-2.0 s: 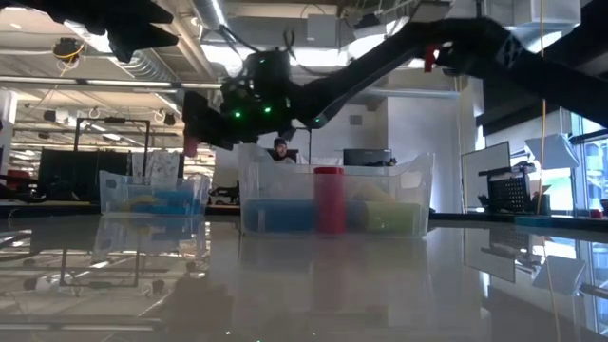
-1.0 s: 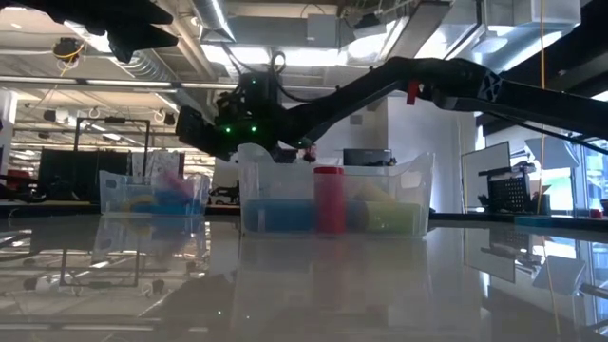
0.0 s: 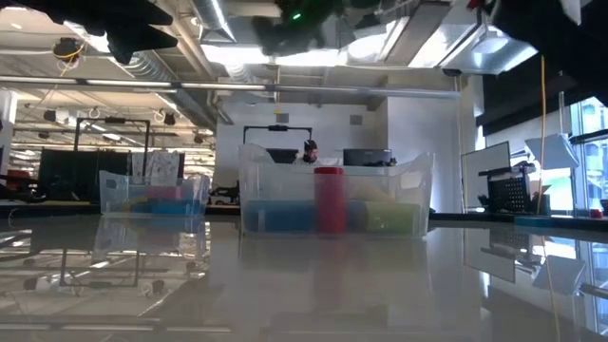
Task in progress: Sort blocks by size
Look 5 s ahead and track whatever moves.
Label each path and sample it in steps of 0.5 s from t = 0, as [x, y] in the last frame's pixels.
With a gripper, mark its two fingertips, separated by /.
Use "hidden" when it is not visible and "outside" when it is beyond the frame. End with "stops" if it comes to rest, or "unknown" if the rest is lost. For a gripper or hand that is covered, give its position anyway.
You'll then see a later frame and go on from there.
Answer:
blue rectangular block: [535, 221] [535, 221] [535, 221] [535, 221] [535, 221] [535, 221] [530, 222] [510, 223] [505, 223] stops
robot's right gripper: [262, 56]/[277, 58] [356, 57]/[365, 54] [413, 102]/[419, 97] [471, 152]/[475, 145] [521, 195]/[525, 188] [529, 210]/[530, 209] [530, 218]/[530, 218] [501, 227]/[501, 226] [495, 196]/[497, 194] [479, 207]/[497, 200] [491, 232]/[505, 228]

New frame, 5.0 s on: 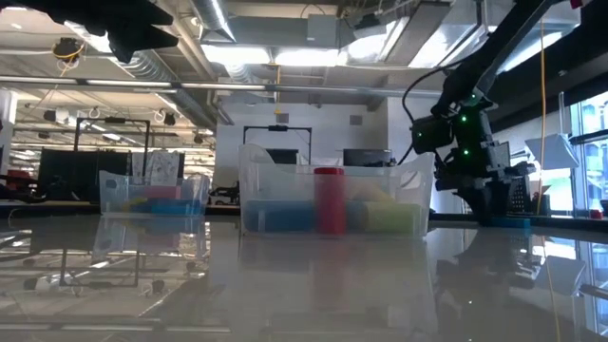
blue rectangular block: [504, 223] [452, 184] [397, 147] [312, 106] [257, 115] [210, 121] [189, 146] [182, 175] [179, 186] stops
robot's right gripper: [491, 232]/[505, 228] [483, 220]/[491, 219] [387, 144]/[393, 147] [305, 96]/[310, 102] [253, 103]/[259, 110] [202, 103]/[209, 110] [188, 131]/[199, 137] [203, 83]/[220, 92] [271, 29]/[282, 40] outside/[349, 10] outside/[422, 3]

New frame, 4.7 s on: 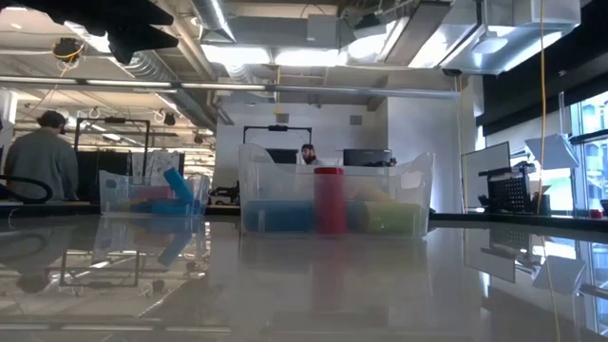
robot's right gripper: outside [511, 13]/[489, 33] outside outside outside outside outside outside outside outside outside

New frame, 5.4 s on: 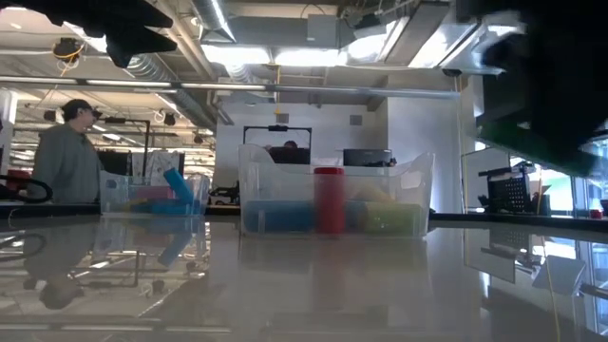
red rectangular block: [153, 192] [153, 192] [153, 192] [153, 192] [153, 192] [153, 192] [148, 195] [127, 208] stops
blue rectangular block: [179, 186] [179, 186] [179, 186] [179, 186] [179, 186] [179, 186] [174, 188] [157, 198] [154, 202] stops
green rectangular block: [536, 149] [368, 105] [291, 101] [237, 105] [213, 116] [192, 127] [188, 158] [178, 195] stops
robot's left gripper: [177, 46]/[172, 28] [179, 40]/[174, 22] [185, 20]/[179, 0] [185, 18]/outside [185, 17]/outside [185, 17]/outside stops
robot's right gripper: [576, 165]/[552, 162] [381, 117]/[378, 113] [268, 100]/[275, 99] [234, 116]/[242, 118] [209, 119]/[217, 121] [189, 125]/[197, 127] [185, 139]/[200, 144] [194, 100]/[213, 108] [238, 55]/[252, 62] [318, 9]/[325, 27] outside/[415, 11]

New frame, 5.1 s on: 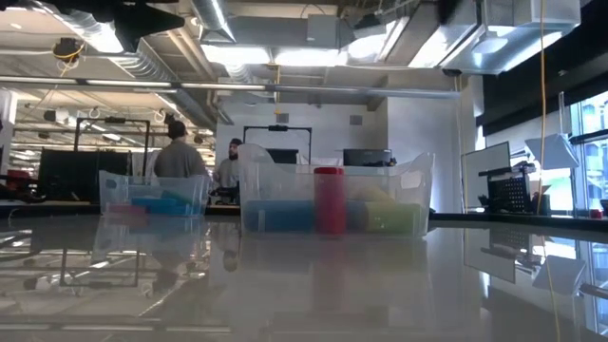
robot's right gripper: outside/[443, 22] outside outside outside outside outside outside outside outside outside outside

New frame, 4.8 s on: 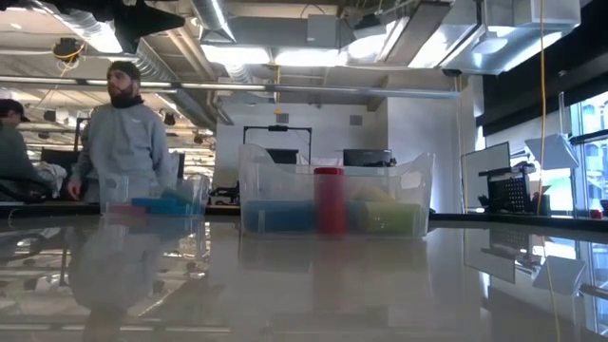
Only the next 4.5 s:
blue rectangular block: hidden hidden [606, 253] [606, 253] [598, 237] [585, 220] [573, 202] [530, 174] [439, 131] [349, 87]
robot's left gripper: [185, 21]/outside [197, 39]/[194, 20] [226, 55]/[225, 37] [226, 57]/[224, 40] [226, 57]/[224, 39] [226, 58]/[224, 39] [226, 59]/[224, 40] [226, 58]/[226, 36] [259, 58]/[262, 28] [291, 63]/[296, 33]
robot's right gripper: outside outside outside outside outside outside outside [524, 140]/[524, 139] [364, 73]/[370, 69] [332, 83]/[337, 77]

